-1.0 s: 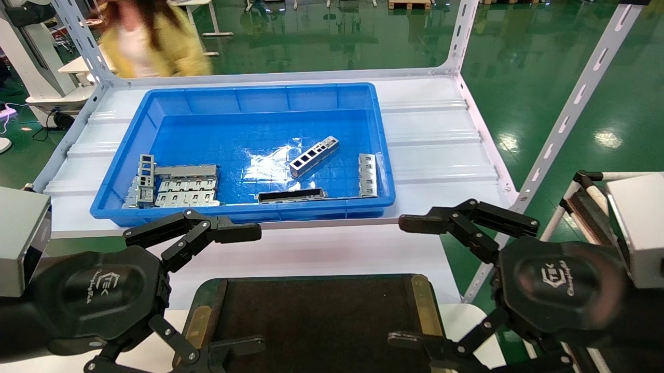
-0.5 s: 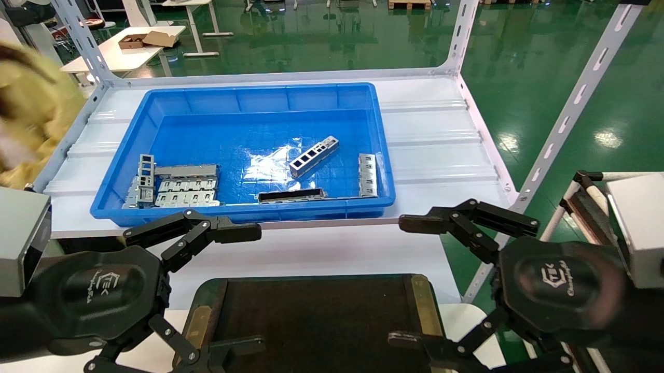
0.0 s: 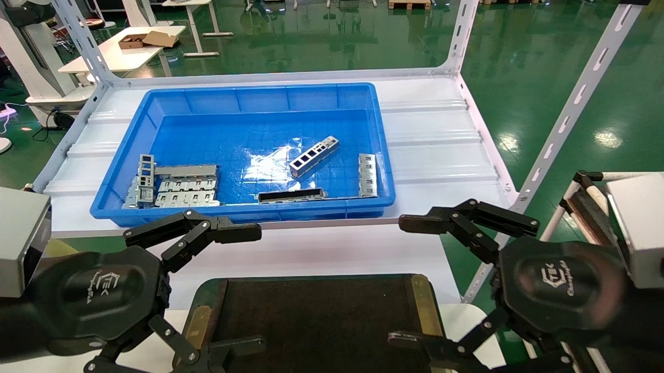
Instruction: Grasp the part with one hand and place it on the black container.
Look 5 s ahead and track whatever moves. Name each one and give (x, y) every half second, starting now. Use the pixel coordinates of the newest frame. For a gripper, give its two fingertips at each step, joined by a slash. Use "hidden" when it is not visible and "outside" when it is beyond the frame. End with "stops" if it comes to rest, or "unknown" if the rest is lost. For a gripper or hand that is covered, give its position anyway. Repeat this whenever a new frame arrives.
perforated metal bracket: (313, 156) (313, 156) (313, 156) (313, 156) (313, 156) (313, 156) (315, 158) (322, 138) (343, 128) (350, 175) (341, 249)
robot's left gripper: (240, 323)/(240, 232) (278, 259)/(265, 192) (330, 162)/(303, 129) (335, 144)/(306, 123) (325, 156)/(296, 138) (321, 161)/(296, 147) (317, 161)/(303, 154) (319, 141)/(312, 138) (339, 124)/(333, 119) (337, 184)/(332, 178) (330, 285)/(324, 279)
robot's right gripper: (421, 322)/(422, 233) (421, 322)/(422, 233) (421, 322)/(422, 233) (421, 322)/(422, 233) (421, 321)/(422, 233) (414, 312)/(416, 239) (406, 292)/(407, 253) (403, 276)/(403, 266) stops

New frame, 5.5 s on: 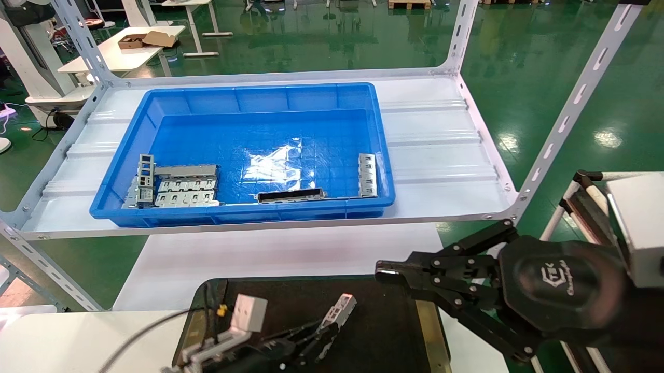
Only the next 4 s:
perforated metal bracket: (332, 322) (335, 315) (339, 311) (338, 313) stops
robot's left gripper: (328, 322)/(322, 320) (334, 315)/(328, 316) (337, 311)/(331, 313) (336, 317)/(329, 318) (337, 318)/(329, 320) (343, 302)/(326, 304) (343, 297)/(315, 291) (331, 315)/(302, 293) (309, 333)/(285, 297)
robot's right gripper: (403, 273)/(403, 269) (403, 273)/(403, 269) (403, 273)/(403, 269) (403, 273)/(403, 269) (403, 276)/(403, 267) (405, 290)/(407, 255) (414, 311)/(416, 239) (420, 321)/(421, 233) (421, 322)/(422, 233)

